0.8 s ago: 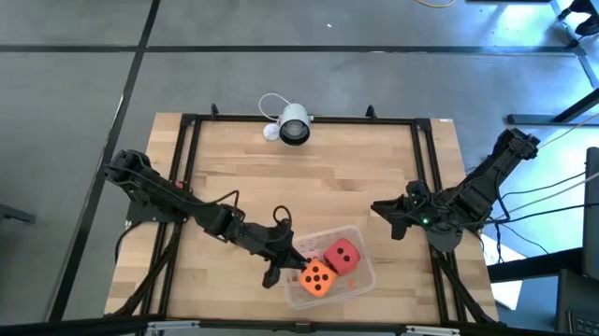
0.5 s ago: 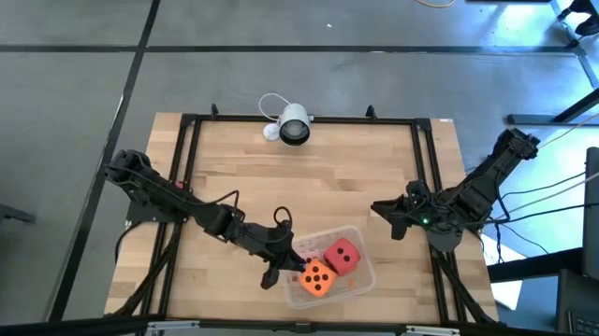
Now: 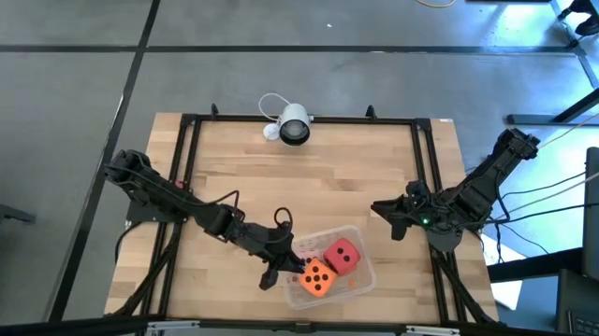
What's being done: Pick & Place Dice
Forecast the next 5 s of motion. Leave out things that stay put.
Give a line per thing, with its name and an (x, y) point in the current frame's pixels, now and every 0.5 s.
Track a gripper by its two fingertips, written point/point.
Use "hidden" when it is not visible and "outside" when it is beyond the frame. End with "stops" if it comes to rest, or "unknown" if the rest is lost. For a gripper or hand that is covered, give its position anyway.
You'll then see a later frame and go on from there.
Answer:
robot's left gripper: (303, 270)/(303, 271) (303, 271)/(303, 271) (303, 264)/(302, 273) (305, 264)/(302, 278) (274, 274)/(271, 280) (262, 282)/(262, 282) (232, 222)/(232, 222) (248, 184)/(248, 184) (252, 174)/(252, 174) stops
robot's right gripper: (372, 207)/(374, 203) (372, 207)/(374, 204) (371, 207)/(374, 204) (371, 211)/(373, 208) (380, 256)/(380, 255) (383, 262)/(383, 262) (393, 209)/(393, 209) (399, 180)/(399, 180) (385, 179)/(385, 179) (372, 185)/(372, 185) (366, 176)/(366, 176)

